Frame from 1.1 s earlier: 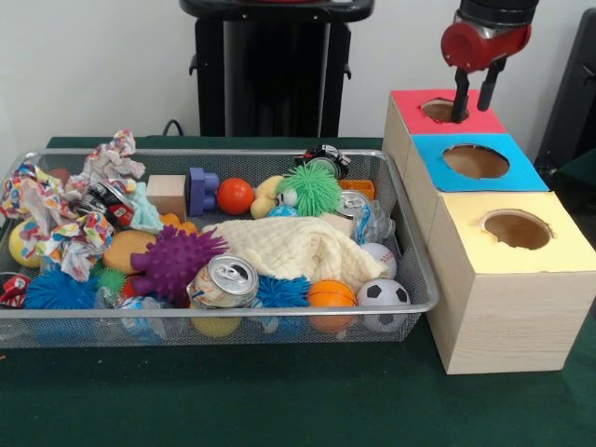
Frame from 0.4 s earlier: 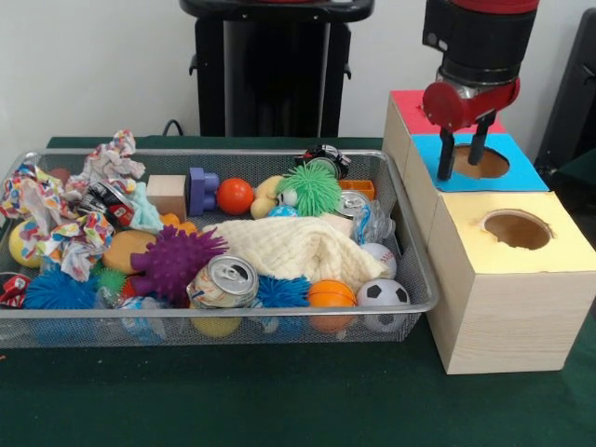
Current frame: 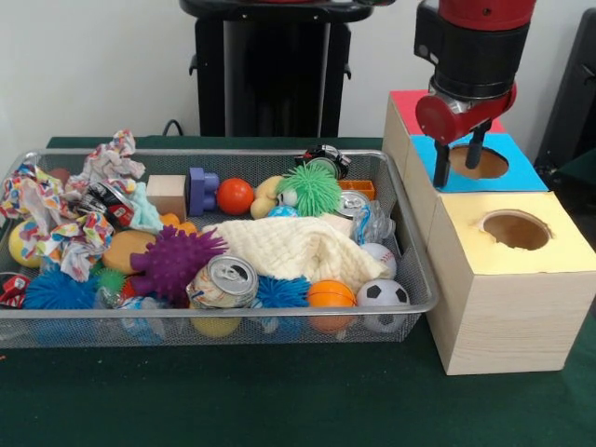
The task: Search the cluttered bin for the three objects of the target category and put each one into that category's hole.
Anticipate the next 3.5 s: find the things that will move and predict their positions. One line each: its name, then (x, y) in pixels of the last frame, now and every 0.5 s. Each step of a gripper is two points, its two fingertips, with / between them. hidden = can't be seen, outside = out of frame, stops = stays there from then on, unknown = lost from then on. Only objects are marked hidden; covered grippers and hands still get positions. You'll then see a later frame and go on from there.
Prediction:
gripper: (468, 173)/(446, 187) (466, 173)/(445, 191) (445, 174)/(423, 193) (404, 103)/(378, 117) (403, 95)/(377, 108) (394, 163)/(371, 178) (389, 206)/(365, 223) (393, 248)/(368, 266)

